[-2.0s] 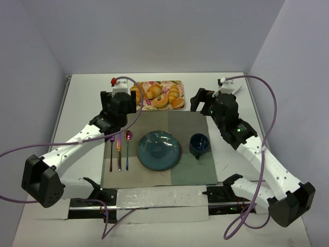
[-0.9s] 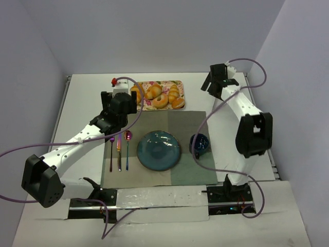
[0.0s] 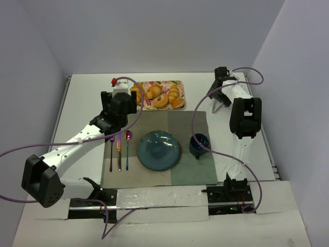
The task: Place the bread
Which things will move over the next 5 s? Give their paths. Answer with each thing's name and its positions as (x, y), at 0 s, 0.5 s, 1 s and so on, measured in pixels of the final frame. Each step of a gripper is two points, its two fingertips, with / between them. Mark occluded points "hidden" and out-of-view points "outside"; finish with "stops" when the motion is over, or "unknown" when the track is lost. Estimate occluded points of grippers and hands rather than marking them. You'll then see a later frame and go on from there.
metal tongs: (224, 96) (224, 96) (223, 96) (222, 96) (228, 82) (226, 80) (209, 83) (193, 91) (186, 99) (186, 106) (187, 108)
robot's right gripper: (213, 99)/(226, 106) (215, 99)/(227, 106) (214, 100)/(225, 106) (216, 101)/(220, 104) (218, 94)/(222, 97) (218, 88)/(222, 90) (206, 86)/(212, 88) (191, 98)/(197, 99) (184, 104)/(191, 104) (186, 114)/(193, 114) (186, 113)/(194, 114)

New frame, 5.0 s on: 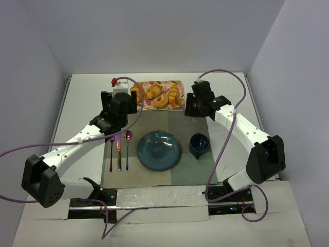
metal tongs: (187, 108) (185, 109) (185, 110) (185, 109) (185, 108) (185, 109) (181, 122) (184, 145) (180, 157) stops
oval orange bread roll: (178, 103) (178, 103) (178, 103) (178, 103) (178, 103) (177, 103) (167, 113) (167, 138) (161, 150) stops
robot's right gripper: (186, 113)/(194, 114) (183, 115)/(191, 116) (183, 115)/(190, 116) (184, 115)/(189, 116) (185, 113)/(190, 114) (185, 113)/(191, 114) (182, 128)/(187, 128) (187, 151)/(192, 150) (182, 163)/(187, 162) stops

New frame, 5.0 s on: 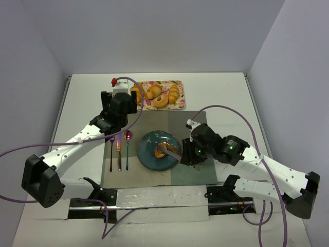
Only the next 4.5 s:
metal tongs: (178, 155) (177, 155) (177, 154) (181, 139) (202, 103) (225, 86) (226, 90) (224, 96) stops
robot's right gripper: (181, 162)/(187, 160) (180, 162)/(187, 160) (180, 162)/(188, 160) (177, 149)/(186, 146) (201, 105)/(210, 108) (214, 95)/(222, 99) (217, 98)/(225, 101) (216, 101)/(226, 106) (217, 100)/(228, 106) (205, 84)/(221, 91)

